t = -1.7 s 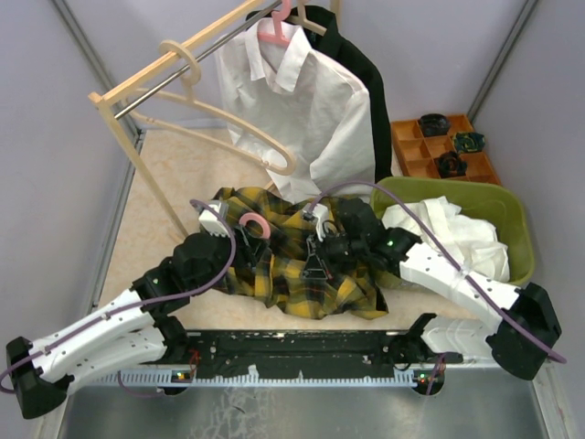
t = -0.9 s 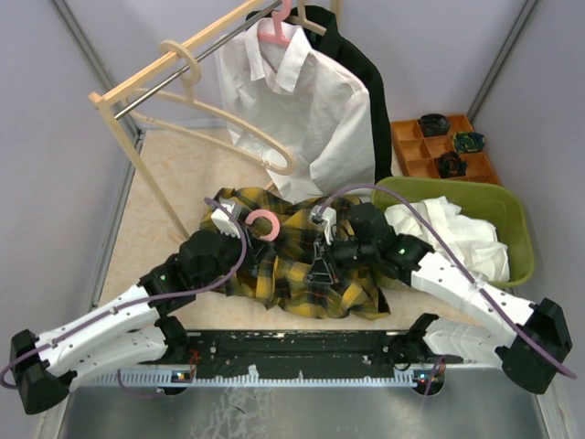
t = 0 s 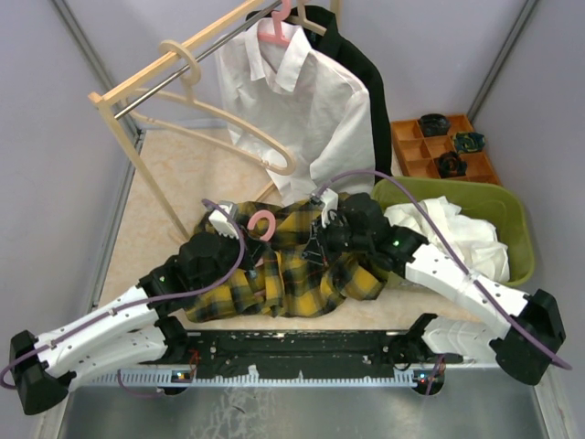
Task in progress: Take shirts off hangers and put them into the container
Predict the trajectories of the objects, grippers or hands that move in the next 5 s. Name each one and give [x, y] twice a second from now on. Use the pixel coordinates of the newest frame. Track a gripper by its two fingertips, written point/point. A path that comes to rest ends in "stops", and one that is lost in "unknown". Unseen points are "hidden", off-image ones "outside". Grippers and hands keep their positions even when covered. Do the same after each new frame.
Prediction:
robot's right gripper: [299, 255]/[300, 255] [325, 242]/[325, 242] [328, 248]/[328, 248] [283, 263]/[297, 249] [279, 245]/[281, 242] [304, 224]/[304, 224] [288, 247]/[300, 234] [295, 236]/[295, 236] [312, 232]/[312, 232] [321, 232]/[327, 230] [288, 254]/[307, 238]

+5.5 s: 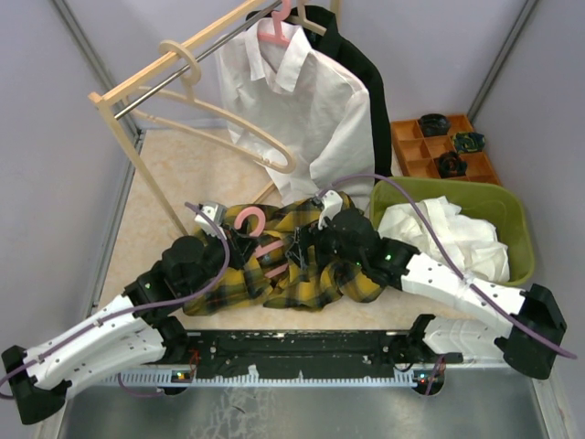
yellow plaid shirt: [284, 257] [286, 255] [287, 253] [289, 252] [291, 252] stops
pink hanger: [251, 258] [254, 259] [257, 261] [256, 259] [258, 254] [259, 252] [259, 251] [257, 253] [260, 253] [263, 252] [265, 251]
robot's right gripper: [287, 252]/[309, 241] [299, 242]/[304, 241] [327, 219]/[328, 219] [327, 214]/[328, 214] [323, 203]/[326, 203] [339, 200]/[342, 200] [339, 192]/[349, 191] [322, 210]/[342, 204] [330, 215]/[334, 214] [337, 201]/[337, 201] [337, 193]/[338, 193]

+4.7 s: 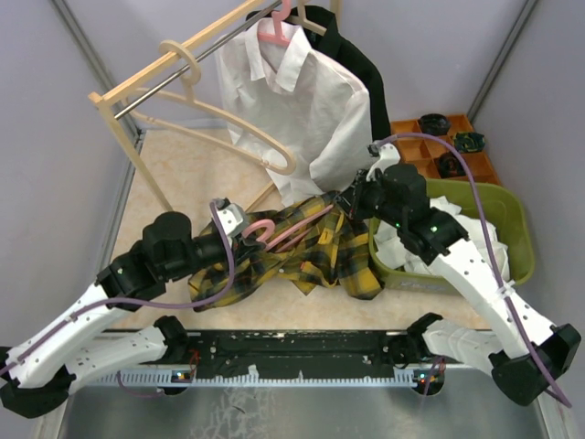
yellow plaid shirt: [293, 249] [294, 250] [289, 253] [281, 258] [278, 261] [275, 264] [273, 266] [270, 267] [270, 267] [272, 267] [276, 264]
pink hanger: [264, 251] [264, 252] [259, 255] [247, 252] [246, 251] [244, 250] [243, 248] [243, 245] [243, 245] [251, 248] [266, 244]
robot's left gripper: [265, 244]/[265, 245] [266, 247]/[266, 248] [262, 247]/[262, 248] [249, 240]/[249, 240] [244, 240]/[244, 241] [249, 235]/[250, 236] [247, 230]/[247, 230] [244, 225]/[245, 225] [240, 225]/[241, 226] [255, 232]/[255, 232] [262, 237]/[262, 237]
robot's right gripper: [337, 197]/[338, 197] [333, 199]/[334, 199] [339, 216]/[344, 214] [332, 226]/[340, 223] [327, 238]/[336, 235] [329, 242]/[340, 239] [333, 246]/[340, 246] [330, 246]/[346, 243] [331, 230]/[351, 221] [328, 231]/[350, 204] [318, 245]/[320, 238]

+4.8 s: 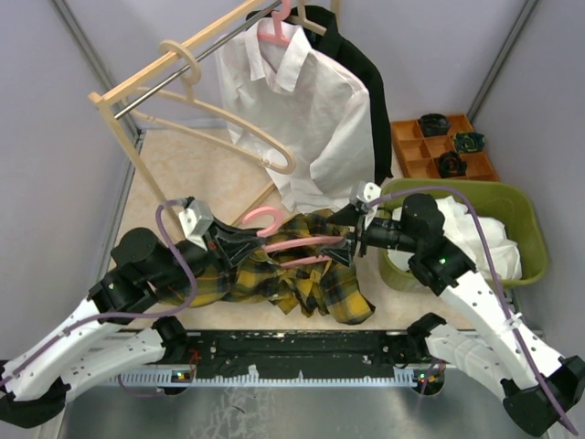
yellow plaid shirt: [274, 267] [279, 258] [286, 254] [291, 264] [294, 264] [295, 262] [294, 262] [289, 262] stops
pink hanger: [262, 252] [274, 226] [302, 226] [299, 244] [320, 245] [351, 235] [353, 229] [338, 226] [331, 224] [324, 222] [319, 218]
beige hanger: [207, 123] [207, 123] [206, 111] [205, 111] [205, 116] stops
robot's left gripper: [265, 237]/[265, 237] [249, 219]/[260, 233] [259, 225]/[281, 242] [282, 232]/[296, 242] [256, 232]/[258, 232] [248, 232]/[260, 234] [260, 227]/[283, 234] [303, 241]/[315, 237] [315, 222]/[316, 221] [311, 225]/[311, 223] [304, 217]/[303, 215]
robot's right gripper: [316, 247]/[325, 221] [331, 241]/[331, 240] [355, 248]/[355, 248] [341, 268]/[342, 268] [365, 269]/[365, 269] [403, 259]/[403, 259] [405, 259]/[405, 259] [386, 256]/[386, 256] [376, 262]/[377, 262] [368, 275]/[387, 261] [369, 286]/[376, 282]

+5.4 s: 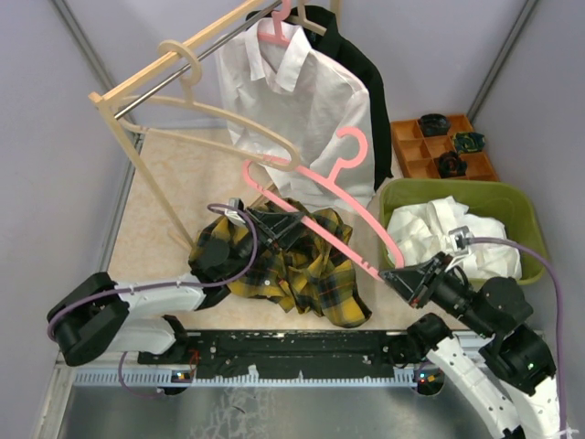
pink hanger: [326, 204] [313, 170] [284, 136] [263, 108] [253, 90] [241, 92] [229, 100] [226, 101] [231, 105] stops
robot's left gripper: [306, 224]/[302, 213] [292, 240]/[299, 231] [282, 245]/[295, 241] [275, 246]/[292, 241] [275, 242]/[292, 238] [276, 244]/[293, 240] [278, 243]/[296, 241] [270, 244]/[289, 241] [249, 238]/[268, 230] [243, 241]/[263, 232] [238, 242]/[258, 232]
robot's right gripper: [381, 269]/[382, 268] [374, 233]/[375, 233] [353, 186]/[354, 186] [334, 161]/[335, 160] [321, 145]/[322, 145] [314, 141]/[314, 141] [296, 154]/[301, 149] [326, 200]/[353, 184] [306, 256]/[330, 249] [277, 254]/[304, 252] [277, 264]/[306, 258]

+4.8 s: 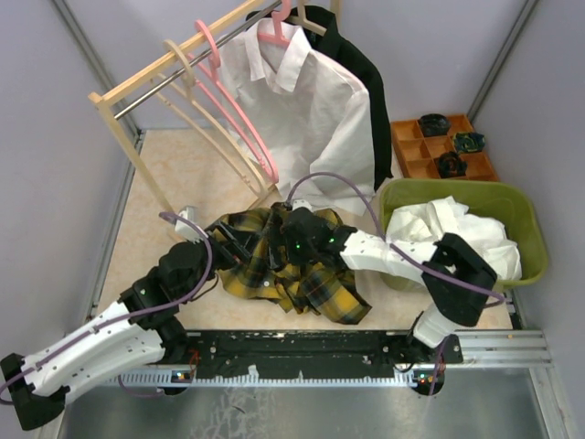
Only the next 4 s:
yellow plaid shirt: [292, 262] [297, 262] [310, 271] [323, 281] [322, 282] [316, 278] [318, 258] [361, 226] [403, 216]
robot's right gripper: [268, 261]/[296, 255] [289, 267]/[306, 260] [313, 261]/[316, 260] [326, 281]/[329, 279] [297, 286]/[326, 275] [295, 280]/[325, 275] [317, 262]/[318, 261] [400, 212]/[401, 212] [461, 184]/[463, 185]

